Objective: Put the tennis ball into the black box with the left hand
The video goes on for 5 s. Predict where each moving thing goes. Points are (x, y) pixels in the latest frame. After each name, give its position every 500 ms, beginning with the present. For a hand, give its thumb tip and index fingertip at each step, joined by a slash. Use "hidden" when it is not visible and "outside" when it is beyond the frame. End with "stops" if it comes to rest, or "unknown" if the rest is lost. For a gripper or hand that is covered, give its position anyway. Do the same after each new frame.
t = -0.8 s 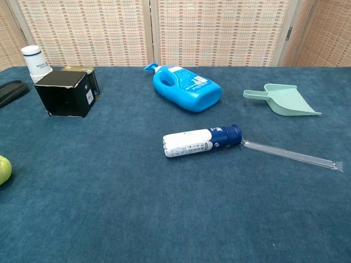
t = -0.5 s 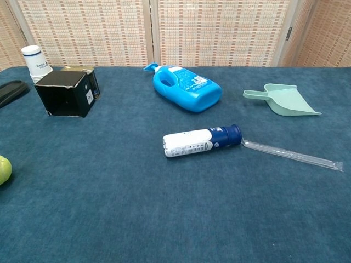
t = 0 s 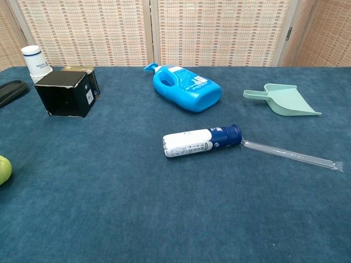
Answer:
yellow tennis ball: (0, 170) (0, 170) (0, 170) (0, 170) (0, 170) (0, 169) (4, 162) (15, 147) (27, 135) (43, 126) (57, 115)
left robot hand: outside outside outside (11, 204)/(4, 199) (14, 204)/(7, 200) (5, 199)/(0, 196) (10, 191)/(3, 187) (25, 177)/(16, 173) (32, 160)/(24, 157) (46, 145)/(37, 145) (63, 138)/(52, 138)

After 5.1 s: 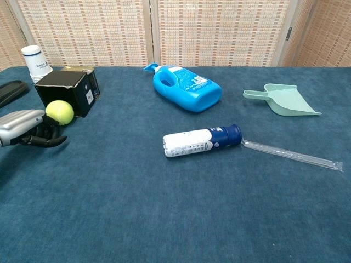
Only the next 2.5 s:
yellow tennis ball: (60, 113) (63, 99) (64, 98) (63, 100) (61, 102) (61, 102)
left robot hand: (66, 137)/(54, 137) (66, 127)/(68, 99) (65, 124)/(67, 97) (47, 135)/(51, 105) (2, 153)/(7, 116) outside

